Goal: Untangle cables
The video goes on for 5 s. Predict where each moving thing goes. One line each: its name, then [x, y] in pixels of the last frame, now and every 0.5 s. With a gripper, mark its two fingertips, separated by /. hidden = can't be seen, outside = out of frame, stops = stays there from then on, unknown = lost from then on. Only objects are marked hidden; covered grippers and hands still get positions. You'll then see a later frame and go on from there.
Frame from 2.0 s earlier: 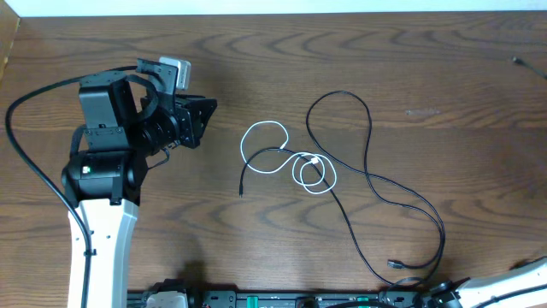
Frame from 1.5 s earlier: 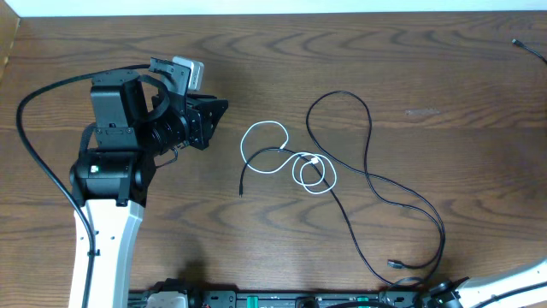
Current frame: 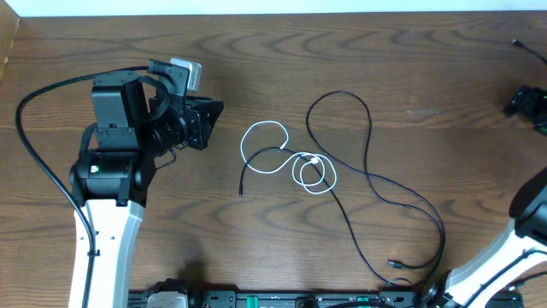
second black cable: [531, 50] [531, 50] [531, 50] [536, 94] [542, 138] [543, 147] [543, 147] [543, 147] [540, 219] [536, 272] [521, 252]
robot's left gripper: [213, 101]/[222, 104] [213, 102]/[222, 105] [231, 105]/[239, 110] [234, 106]/[243, 111] [234, 108]/[243, 112] [234, 108]/[243, 113] [234, 106]/[243, 111] [240, 105]/[249, 110] [245, 106]/[255, 111] stops
robot's right gripper: [511, 116]/outside [534, 115]/outside [529, 131]/outside outside outside outside outside outside outside outside outside

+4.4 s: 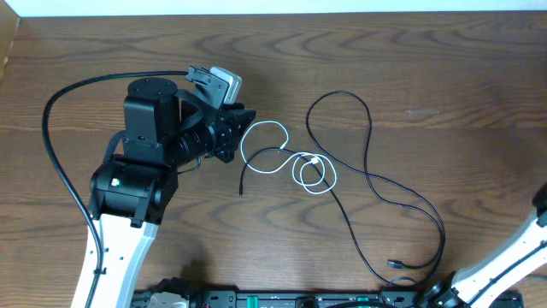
second black cable: [538, 276] [524, 256] [521, 251] [523, 246] [532, 225] [540, 203] [535, 192] [527, 184] [527, 186] [528, 190] [528, 190]
robot's left gripper: [245, 107]/[254, 113] [245, 107]/[254, 113] [245, 107]/[254, 113] [247, 105]/[256, 110] [248, 104]/[257, 110] [249, 102]/[258, 108] [249, 101]/[258, 107] [224, 90]/[234, 95] [190, 85]/[201, 87] stops
robot's right gripper: outside outside outside outside outside outside outside [542, 131]/outside [428, 117]/[463, 127] [379, 146]/[413, 143] [358, 176]/[390, 171]

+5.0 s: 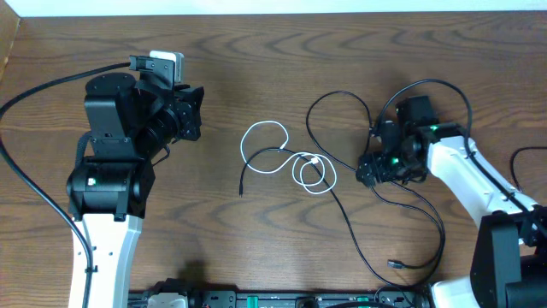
long black USB cable: [366, 190] [366, 190] [366, 190] [366, 190] [366, 190] [366, 187] [368, 182] [370, 177] [370, 181] stops
robot's left gripper: [191, 87]/[202, 89] [195, 88]/[206, 91] [199, 91]/[209, 94] [199, 91]/[210, 95] [200, 93]/[211, 96] [200, 94]/[210, 98] stops
robot's right gripper: [358, 176]/[390, 171] [359, 187]/[391, 181] [359, 189]/[390, 177] [359, 195]/[390, 181] [363, 197]/[392, 184] [379, 190]/[379, 190] [392, 122]/[392, 122] [395, 120]/[395, 120] [358, 133]/[371, 130] [354, 138]/[370, 135] [345, 138]/[367, 133]

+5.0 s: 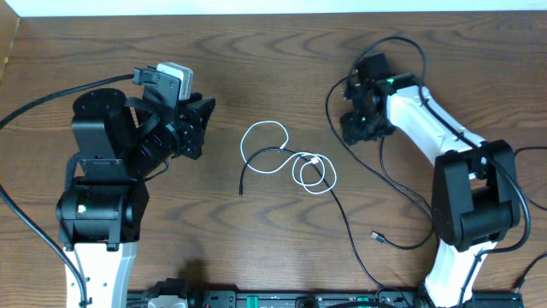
robot's left gripper: [203, 96]/[213, 100] [203, 96]/[213, 101] [203, 96]/[213, 101] [203, 96]/[213, 101] [203, 98]/[214, 102] [203, 98]/[214, 103] [206, 99]/[216, 103] [208, 109]/[218, 114] [209, 109]/[219, 113] [208, 106]/[219, 111] [203, 106]/[213, 110]
robot's right gripper: [345, 138]/[367, 133] [336, 136]/[358, 128] [334, 136]/[355, 127] [332, 143]/[353, 132] [333, 148]/[352, 135] [344, 144]/[344, 144] [350, 120]/[350, 120] [476, 55]/[476, 55] [526, 48]/outside [393, 103]/[432, 99] [371, 142]/[408, 134]

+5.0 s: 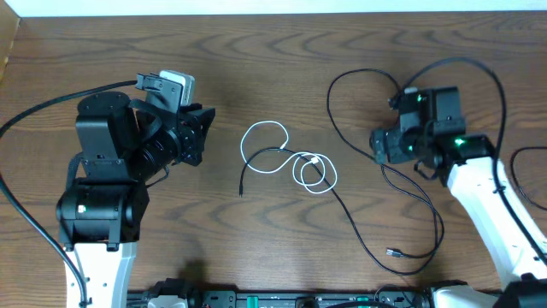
white cable: [293, 160] [293, 160] [293, 160] [293, 160] [293, 159] [292, 157] [291, 148] [302, 144] [318, 146] stops
long black USB cable: [373, 176] [373, 176] [373, 176] [373, 176] [369, 165] [364, 153] [381, 137] [432, 166] [449, 172] [449, 176] [451, 187]
robot's right gripper: [371, 142]/[408, 134] [357, 164]/[392, 153] [360, 168]/[394, 158] [368, 173]/[390, 167] [374, 175]/[374, 175] [384, 116]/[384, 116] [477, 44]/[477, 44] outside outside outside outside

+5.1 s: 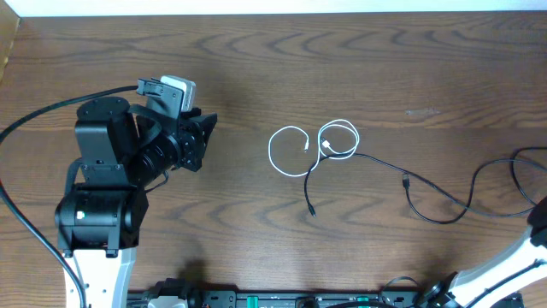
white cable: [318, 146] [318, 146] [318, 146] [318, 146] [318, 146] [318, 146] [318, 146] [318, 146] [318, 146] [317, 148] [337, 138]
long black USB cable: [451, 190] [446, 205] [446, 205] [446, 205] [446, 205] [446, 205] [446, 205] [446, 205] [446, 202] [448, 192] [448, 180]
robot's left gripper: [202, 111]/[215, 116] [202, 109]/[215, 114] [202, 109]/[215, 115] [186, 107]/[200, 111] [184, 108]/[199, 112] [184, 109]/[199, 112] [184, 109]/[199, 112] [184, 110]/[199, 113] [184, 112]/[199, 116] stops
robot's right gripper: outside outside outside [450, 66]/[488, 74] [373, 108]/[411, 108] [329, 132]/[362, 130] [313, 141]/[343, 144] [315, 148]/[331, 150] [317, 155]/[320, 156] [318, 146]/[318, 146] [342, 101]/[342, 101]

